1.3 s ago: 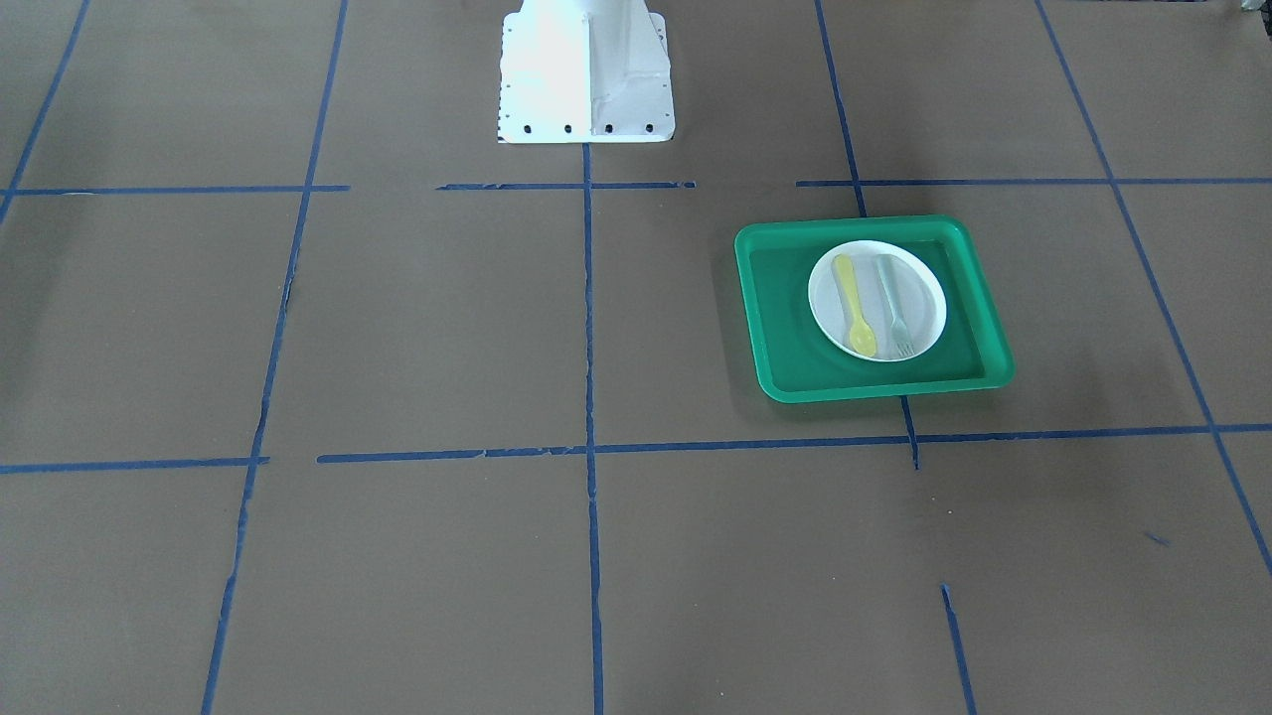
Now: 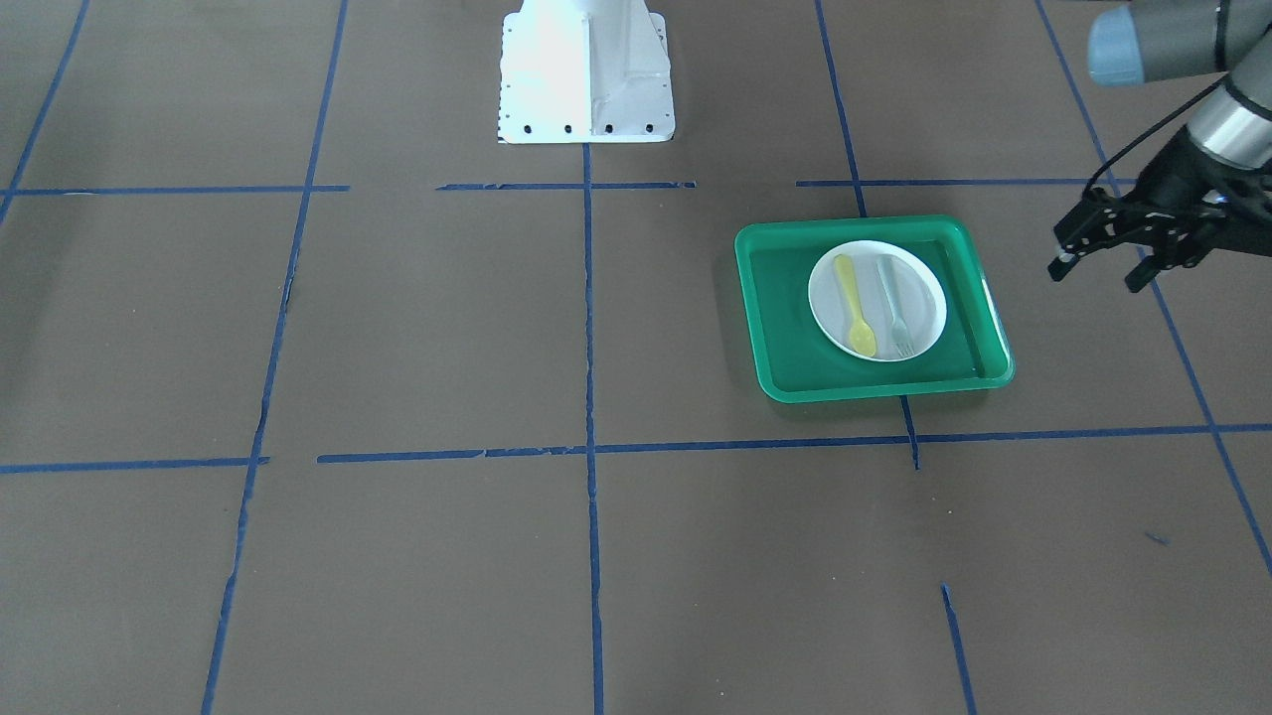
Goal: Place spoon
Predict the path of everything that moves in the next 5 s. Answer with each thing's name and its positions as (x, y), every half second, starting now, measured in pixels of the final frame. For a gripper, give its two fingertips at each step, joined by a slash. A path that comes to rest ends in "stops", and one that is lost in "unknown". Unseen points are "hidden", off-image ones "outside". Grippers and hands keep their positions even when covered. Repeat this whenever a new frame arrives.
yellow plastic spoon: (855, 308) (855, 308) (855, 308) (855, 308) (855, 308) (855, 308) (855, 308) (850, 307) (820, 311) (800, 316) (793, 322)
robot's left gripper: (1130, 289)/(1057, 279) (947, 316)/(883, 311) (892, 325)/(850, 324) (872, 320)/(838, 319) (863, 313)/(834, 313) (863, 312)/(838, 313) (860, 313)/(845, 313) (862, 305)/(851, 306) (832, 304)/(821, 305) (801, 320)/(788, 322) (833, 315)/(782, 320)

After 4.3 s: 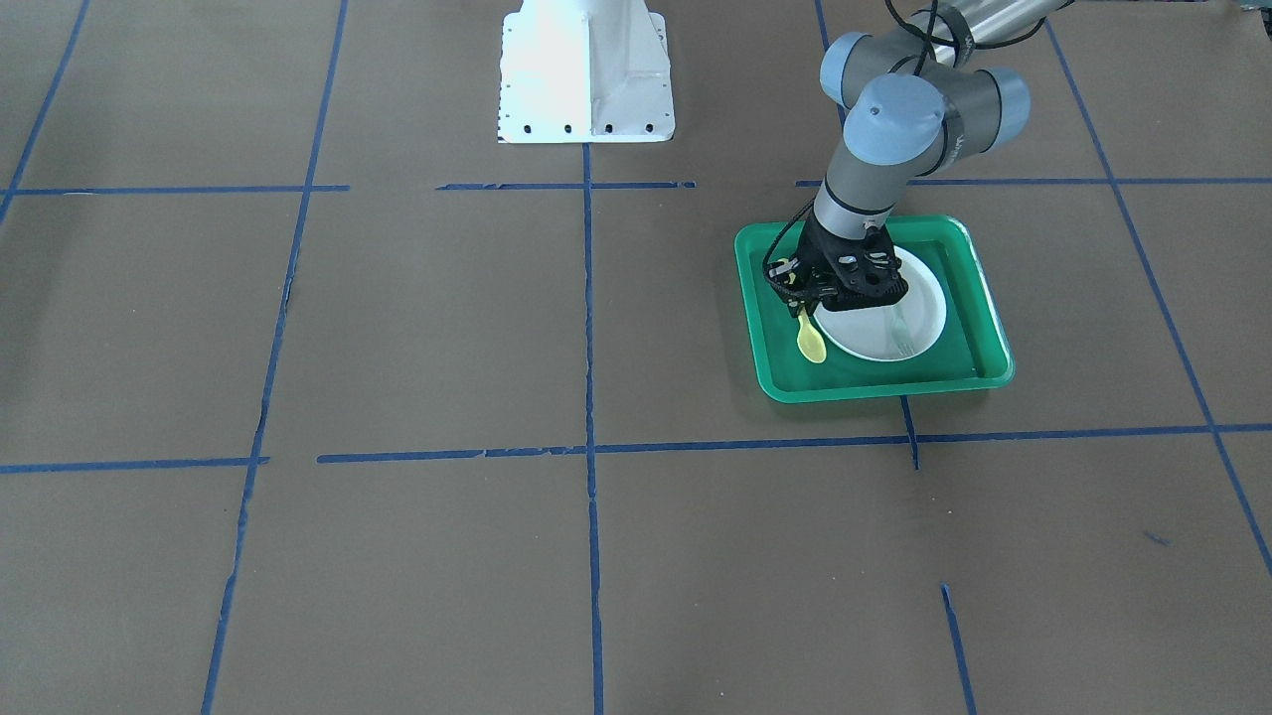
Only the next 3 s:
robot's left gripper: (806, 318)/(795, 319) (809, 318)/(781, 322) (912, 312)/(840, 313) (1239, 300)/(1142, 291) outside outside outside

